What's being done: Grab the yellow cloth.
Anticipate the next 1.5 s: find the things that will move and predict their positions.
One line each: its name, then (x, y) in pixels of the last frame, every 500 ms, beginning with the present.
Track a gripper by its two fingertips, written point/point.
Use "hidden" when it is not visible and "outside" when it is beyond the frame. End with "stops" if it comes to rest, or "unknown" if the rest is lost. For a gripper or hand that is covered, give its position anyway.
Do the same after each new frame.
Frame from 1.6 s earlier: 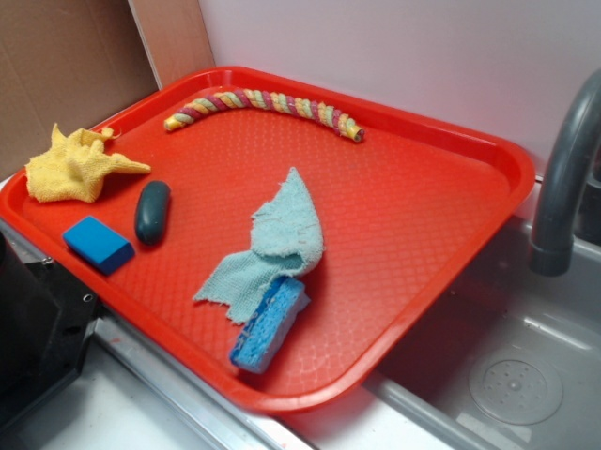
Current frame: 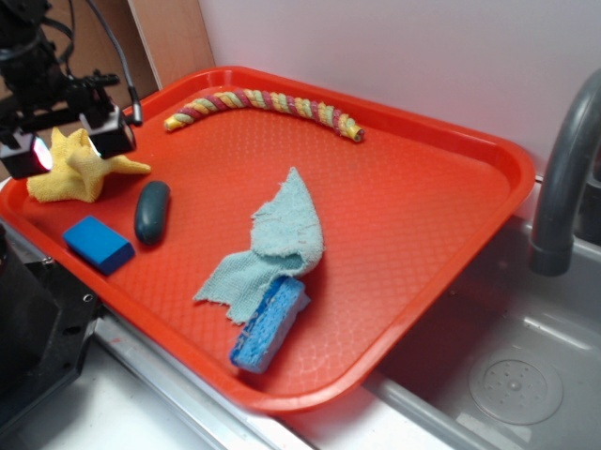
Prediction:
yellow cloth: (77, 166) (84, 168) (86, 141) (80, 72)
robot's right gripper: (42, 164)/(111, 147) (74, 185)/(131, 174) (65, 153)/(97, 150) (37, 56)/(56, 57)

